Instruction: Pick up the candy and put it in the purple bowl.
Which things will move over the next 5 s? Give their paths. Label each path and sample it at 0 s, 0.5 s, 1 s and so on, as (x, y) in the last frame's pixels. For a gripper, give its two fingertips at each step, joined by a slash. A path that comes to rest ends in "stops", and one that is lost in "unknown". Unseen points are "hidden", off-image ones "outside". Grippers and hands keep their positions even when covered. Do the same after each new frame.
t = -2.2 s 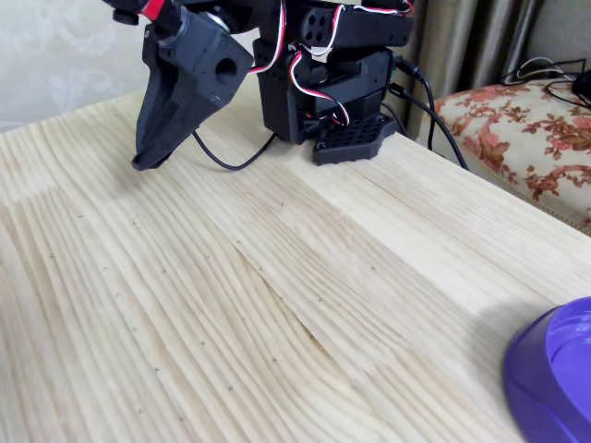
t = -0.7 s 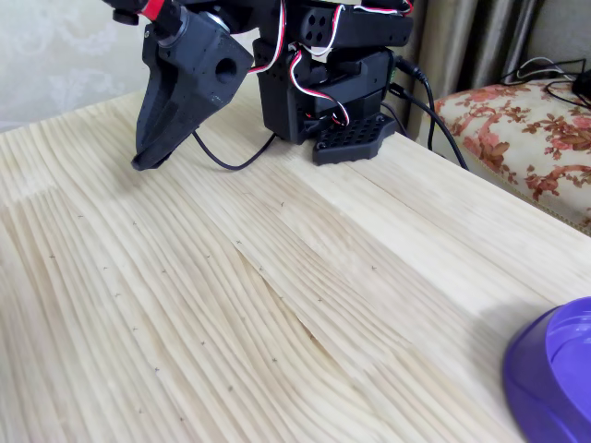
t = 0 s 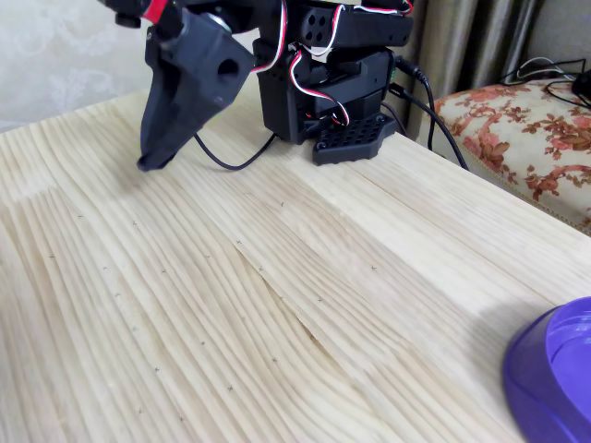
black robot gripper: (144, 157)/(141, 168) (153, 124)/(152, 135) (163, 90)/(163, 102) (235, 111)/(242, 126) (297, 192)/(304, 203) (334, 240)/(341, 249) outside outside outside outside outside

